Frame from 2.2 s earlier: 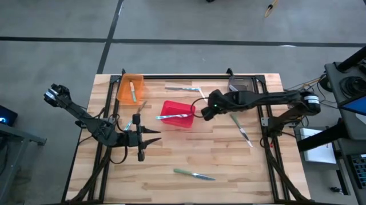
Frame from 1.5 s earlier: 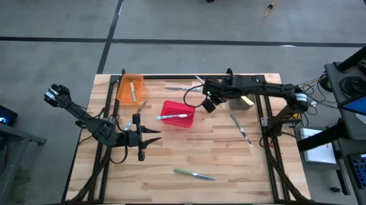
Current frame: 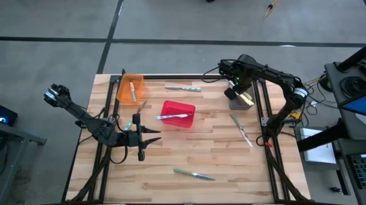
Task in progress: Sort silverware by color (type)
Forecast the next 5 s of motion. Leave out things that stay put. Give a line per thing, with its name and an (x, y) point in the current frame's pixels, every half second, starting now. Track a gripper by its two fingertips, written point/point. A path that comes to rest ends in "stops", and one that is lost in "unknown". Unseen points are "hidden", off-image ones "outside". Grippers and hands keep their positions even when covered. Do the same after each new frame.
robot's left gripper: (161, 132)/(161, 137) (161, 132)/(161, 137) (161, 132)/(161, 137) (161, 132)/(161, 136) (161, 132)/(161, 136) (161, 132)/(161, 136) (161, 132)/(161, 136) (160, 132)/(161, 136) (162, 134)/(163, 137) (157, 128)/(158, 130) (134, 125)/(137, 127)
robot's right gripper: (242, 93)/(243, 92) (250, 96)/(251, 95) (248, 97)/(249, 96) (247, 98)/(249, 96) (247, 98)/(249, 96) (245, 98)/(248, 96) (243, 94)/(247, 91) (231, 88)/(233, 86) (214, 109)/(215, 107) (211, 120)/(211, 117) (211, 121)/(211, 118)

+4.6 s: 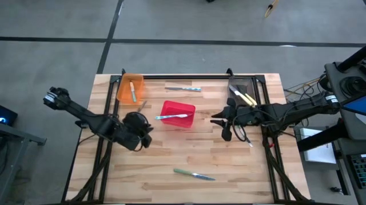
robot's left gripper: (152, 126)/(154, 128) (133, 125)/(136, 127) (131, 122)/(134, 123) (131, 120)/(133, 121) (130, 120)/(133, 121) (130, 121)/(133, 122) (128, 123)/(131, 124) (127, 123)/(132, 125) (129, 122)/(134, 124) stops

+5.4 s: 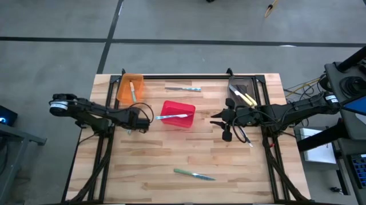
knife with blue patterned handle: (136, 118) (142, 116) (145, 118) (145, 118) (145, 118) (145, 118) (145, 118) (146, 118) (146, 116) (153, 108) (185, 120)
robot's left gripper: (133, 123)/(133, 123) (139, 120)/(139, 120) (145, 121)/(145, 121) (147, 128)/(147, 128) (142, 127)/(147, 128) (143, 123)/(148, 126) (143, 123)/(148, 125) (145, 124)/(145, 124) (145, 122)/(145, 122) (150, 114)/(150, 114) (173, 126)/(173, 126)
robot's right gripper: (210, 121)/(211, 118) (210, 121)/(211, 118) (210, 121)/(210, 118) (210, 121)/(210, 117) (210, 121)/(210, 117) (210, 121)/(210, 118) (210, 121)/(210, 118) (210, 121)/(210, 118) (210, 121)/(211, 118) (208, 123)/(208, 119) (200, 133)/(200, 129)

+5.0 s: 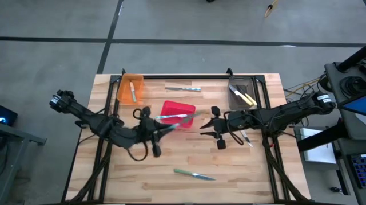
knife with blue patterned handle: (185, 120) (186, 146) (176, 145) (177, 142) (178, 131) (174, 117) (168, 115) (170, 114) stops
robot's left gripper: (173, 126)/(173, 126) (177, 148)/(177, 149) (172, 147)/(172, 148) (173, 146)/(173, 147) (172, 134)/(172, 135) (168, 120)/(168, 121) (161, 117)/(161, 118) (165, 113)/(165, 114) (166, 111)/(166, 112) (167, 110)/(168, 110) (169, 109)/(169, 110)
robot's right gripper: (200, 133)/(200, 129) (202, 143)/(201, 140) (195, 146)/(194, 141) (181, 149)/(180, 143) (184, 143)/(183, 138) (203, 140)/(203, 135) (208, 138)/(207, 133) (209, 134)/(208, 129) stops

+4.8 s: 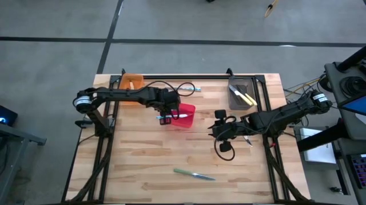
robot's left gripper: (169, 109)/(169, 110) (169, 109)/(169, 111) (171, 127)/(172, 128) (165, 150)/(165, 153) (161, 145)/(161, 147) (148, 121)/(149, 123) (142, 115)/(143, 116) (142, 113)/(143, 115) (142, 114)/(143, 115) (143, 115)/(144, 116) (145, 117)/(146, 119)
robot's right gripper: (209, 134)/(208, 129) (208, 134)/(208, 129) (206, 135)/(206, 131) (192, 140)/(192, 135) (177, 140)/(178, 136) (167, 131)/(168, 126) (158, 120)/(158, 119) (154, 120)/(154, 120) (156, 114)/(156, 114) (162, 115)/(162, 115) (178, 113)/(178, 113)

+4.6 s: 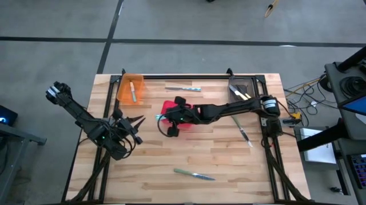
robot's left gripper: (144, 116)/(145, 117) (146, 118)/(147, 119) (155, 129)/(155, 130) (159, 143)/(160, 145) (155, 156)/(155, 157) (153, 163)/(153, 165) (167, 161)/(168, 162) (174, 165)/(175, 166) (187, 167)/(187, 168) (187, 166)/(187, 168) (192, 168)/(192, 175)
robot's right gripper: (165, 115)/(165, 115) (182, 115)/(182, 115) (198, 126)/(198, 126) (202, 129)/(202, 129) (202, 130)/(202, 130) (202, 142)/(202, 142) (207, 139)/(207, 139) (213, 134)/(213, 134) stops

